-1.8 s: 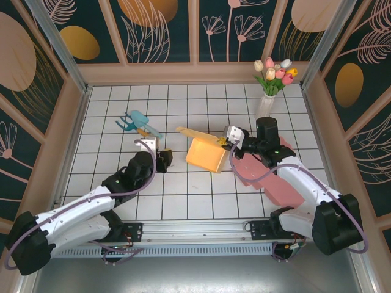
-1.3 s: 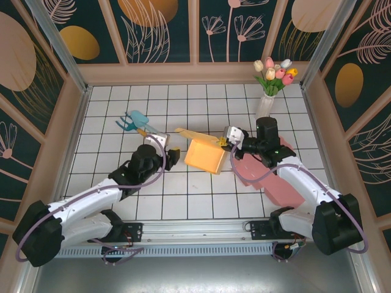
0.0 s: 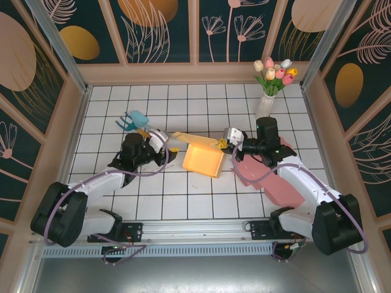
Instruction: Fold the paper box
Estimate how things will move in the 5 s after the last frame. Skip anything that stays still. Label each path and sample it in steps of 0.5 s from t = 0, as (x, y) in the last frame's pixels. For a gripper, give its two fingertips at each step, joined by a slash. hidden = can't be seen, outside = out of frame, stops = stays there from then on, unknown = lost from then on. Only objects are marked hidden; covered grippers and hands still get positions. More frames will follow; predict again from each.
yellow paper box: (202, 154) (202, 154) (202, 154) (199, 154) (190, 154) (185, 161) (185, 161) (185, 162) (185, 161) stops
robot's left gripper: (169, 139)/(178, 149) (174, 141)/(180, 150) (176, 135)/(182, 143) (177, 134)/(179, 136) (173, 135)/(175, 136) (169, 146)/(171, 147) (161, 149)/(169, 150) (162, 148)/(171, 152) (172, 145)/(176, 147) (175, 148)/(178, 149) (161, 153)/(167, 153)
robot's right gripper: (217, 145)/(217, 144) (217, 145)/(217, 144) (217, 145)/(217, 145) (214, 144)/(214, 144) (207, 149)/(207, 148) (204, 154)/(204, 154) stops

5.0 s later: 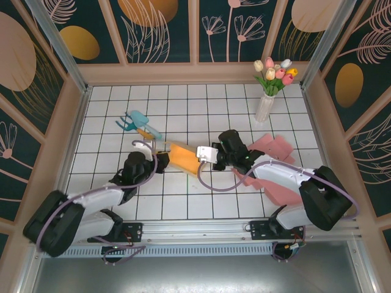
yellow paper box: (185, 158) (185, 158) (186, 157) (188, 156) (190, 156) (190, 156) (191, 156) (192, 157) (193, 161) (195, 165) (196, 169)
robot's left gripper: (161, 153)/(168, 153) (147, 144)/(154, 143) (157, 151)/(165, 151) (163, 157)/(171, 156) (166, 157)/(174, 157) (165, 156)/(174, 156) (163, 152)/(172, 153) (163, 153)/(172, 153) (162, 153)/(171, 154) (164, 155)/(173, 155) (167, 159)/(176, 158)
robot's right gripper: (205, 156)/(205, 155) (205, 158)/(205, 158) (204, 163)/(204, 163) (208, 171)/(207, 169) (208, 170)/(207, 164) (214, 172)/(212, 163) (202, 155)/(208, 145) (193, 141)/(202, 137) (192, 154)/(200, 150) (190, 159)/(198, 154) (190, 162)/(197, 155)

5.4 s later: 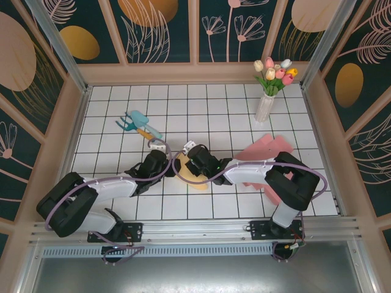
robot's left gripper: (169, 162)/(178, 162) (167, 167)/(177, 166) (172, 171)/(180, 171) (175, 171)/(182, 171) (176, 169)/(183, 168) (175, 169)/(182, 168) (174, 169)/(183, 167) (174, 166)/(189, 162) (180, 170)/(195, 165) (182, 173)/(198, 168) (183, 175)/(198, 168)
robot's right gripper: (190, 162)/(197, 155) (191, 161)/(198, 155) (191, 161)/(198, 155) (192, 161)/(199, 155) (192, 161)/(200, 155) (194, 158)/(203, 153) (208, 162)/(218, 159) (210, 165)/(220, 162) stops

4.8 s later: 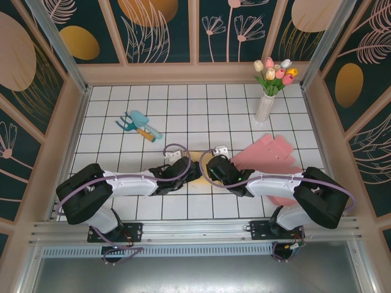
robot's left gripper: (183, 174)/(198, 168) (179, 173)/(195, 165) (182, 177)/(199, 169) (183, 179)/(200, 172) (185, 181)/(200, 173) (183, 181)/(199, 172) (180, 178)/(197, 170) (179, 175)/(196, 167) (177, 163)/(195, 155) (169, 177)/(187, 170) (178, 182)/(196, 176)

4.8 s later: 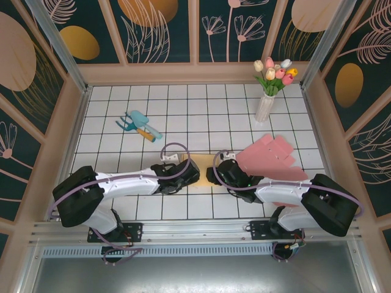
robot's left gripper: (174, 180)/(192, 174) (181, 183)/(198, 176) (183, 183)/(200, 176) (184, 183)/(200, 176) stops
robot's right gripper: (210, 170)/(220, 170) (210, 170)/(220, 169) (210, 169)/(220, 169) (210, 169)/(220, 169) (209, 169)/(220, 169) (209, 168)/(219, 168) (209, 168)/(220, 168) (211, 169)/(222, 169) (211, 172)/(222, 172) (214, 179)/(224, 178) (212, 180)/(222, 179)

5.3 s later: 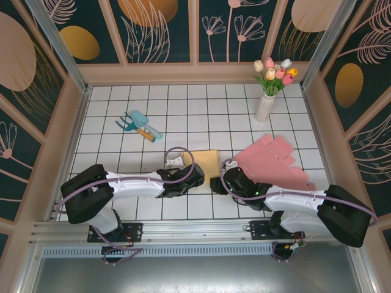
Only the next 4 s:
yellow paper box: (201, 167) (201, 166) (201, 166) (201, 164) (202, 162) (203, 158) stops
robot's left gripper: (183, 181)/(197, 174) (183, 181)/(197, 174) (183, 180)/(197, 173) (184, 181)/(198, 175) (183, 178)/(197, 171) (181, 172)/(196, 164) (176, 159)/(192, 150) (178, 158)/(196, 149) (180, 163)/(196, 153)
robot's right gripper: (212, 180)/(221, 179) (211, 181)/(219, 180) (213, 180)/(220, 179) (217, 182)/(223, 181) (216, 174)/(226, 172) (215, 158)/(227, 158) (213, 162)/(223, 161) stops

